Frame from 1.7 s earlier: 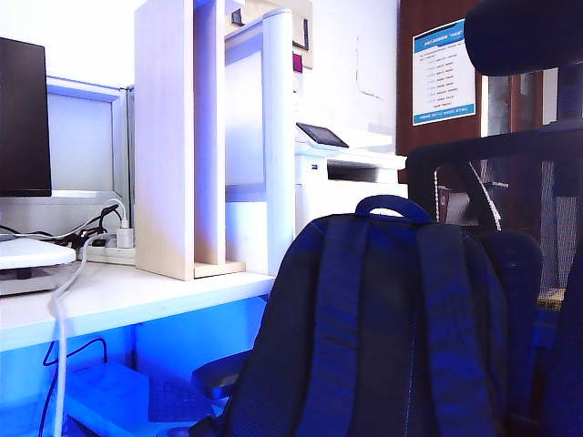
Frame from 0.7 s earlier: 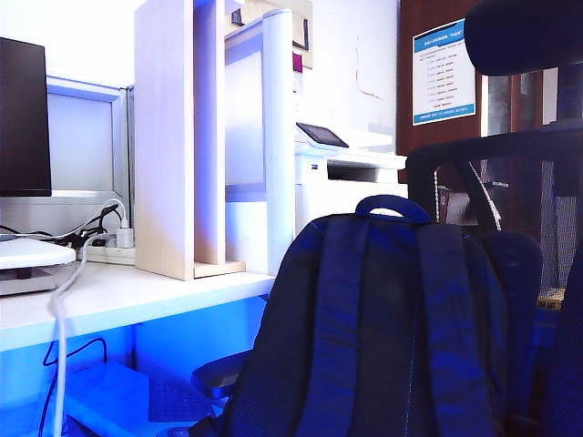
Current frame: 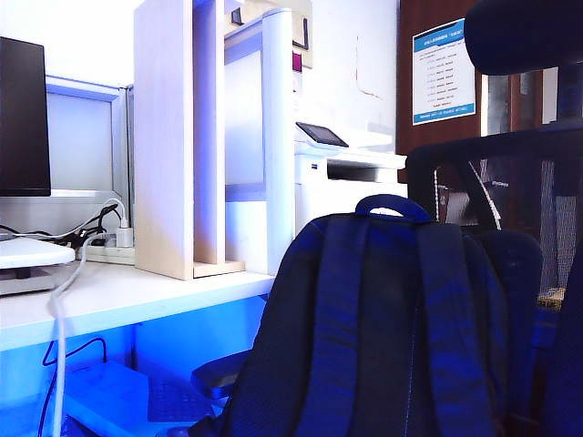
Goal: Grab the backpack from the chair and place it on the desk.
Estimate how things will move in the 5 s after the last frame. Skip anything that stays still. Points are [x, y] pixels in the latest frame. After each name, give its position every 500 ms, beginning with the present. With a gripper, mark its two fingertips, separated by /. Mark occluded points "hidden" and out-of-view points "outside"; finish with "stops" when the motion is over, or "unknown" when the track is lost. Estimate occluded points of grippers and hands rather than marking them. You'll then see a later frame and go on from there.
dark backpack: [368, 339] [368, 339] [368, 339] [368, 339] [368, 339] [370, 339] [374, 334] [378, 313] [356, 237] [231, 112] [132, 131]
left gripper: outside outside outside [267, 150]/[238, 171] [284, 204]/[255, 219] [303, 242]/[274, 255] [319, 244]/[298, 253] [323, 212]/[312, 215] [307, 118]/[299, 120] outside outside
right gripper: outside outside outside [527, 31]/[527, 25] [517, 62]/[517, 56] [510, 84]/[510, 77] [511, 92]/[511, 86] [515, 94]/[515, 88] [522, 75]/[521, 67] outside outside

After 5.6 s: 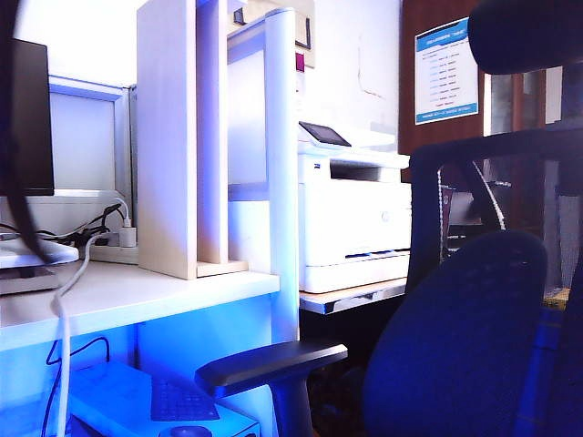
dark backpack: [9, 155] [30, 222] [38, 257] stops

